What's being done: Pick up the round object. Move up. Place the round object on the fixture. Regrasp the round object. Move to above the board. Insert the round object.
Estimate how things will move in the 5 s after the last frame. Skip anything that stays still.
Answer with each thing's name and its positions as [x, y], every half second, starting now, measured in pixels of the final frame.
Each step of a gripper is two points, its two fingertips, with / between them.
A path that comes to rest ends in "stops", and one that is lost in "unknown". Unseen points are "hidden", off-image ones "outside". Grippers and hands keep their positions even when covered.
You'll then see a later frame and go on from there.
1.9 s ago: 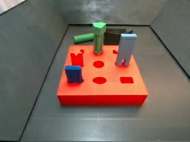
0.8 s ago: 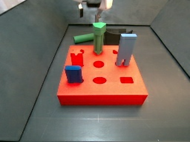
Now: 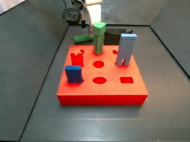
green cylinder: [84, 38] [84, 38] [84, 38] [84, 37] [85, 36] [84, 30] [84, 20] [84, 7] [87, 1] [94, 0] [103, 0]
gripper: [92, 36]/[85, 29] [91, 42]/[86, 34] [90, 44]/[85, 36] [89, 41]/[87, 37] [90, 41]/[88, 37] [90, 36]/[88, 33] [90, 25]/[88, 22] [90, 12]/[87, 9] [93, 3]/[89, 1] [103, 2]/[95, 0] [111, 1]/[102, 0]

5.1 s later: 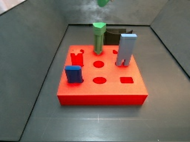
green cylinder: [105, 0] [110, 0] [115, 0] [119, 2] [118, 13] [117, 26] [117, 32] stops
gripper: [113, 1]/[104, 1] [118, 2]/[109, 3] [122, 1]/[113, 2] [123, 5]/[114, 5] [121, 19]/[113, 19] [120, 32]/[113, 32] [125, 35]/[109, 35] [128, 24]/[111, 25] [130, 14]/[112, 14] [135, 3]/[114, 2] [136, 1]/outside

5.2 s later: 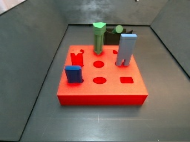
green cylinder: [117, 32] [117, 32] [117, 32] [117, 32] [117, 32] [117, 32] [117, 32] [117, 32] [117, 30] [118, 21] [119, 6]
gripper: [136, 2]/outside [135, 1]/outside outside outside outside [128, 11]/[109, 10] [126, 24]/[108, 25] [126, 31]/[109, 32] [122, 31]/[112, 32] [122, 22]/[114, 22] [124, 5]/[115, 6]

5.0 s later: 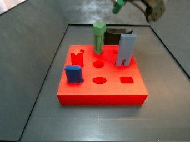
green cylinder: [119, 6] hidden hidden hidden hidden hidden [97, 3] [98, 17] [99, 34] [99, 43] [99, 47]
gripper: [124, 5]/[115, 6] outside outside outside outside outside outside [112, 12]/[97, 10] [107, 33]/[94, 31] [107, 42]/[94, 39] [106, 47]/[94, 44]

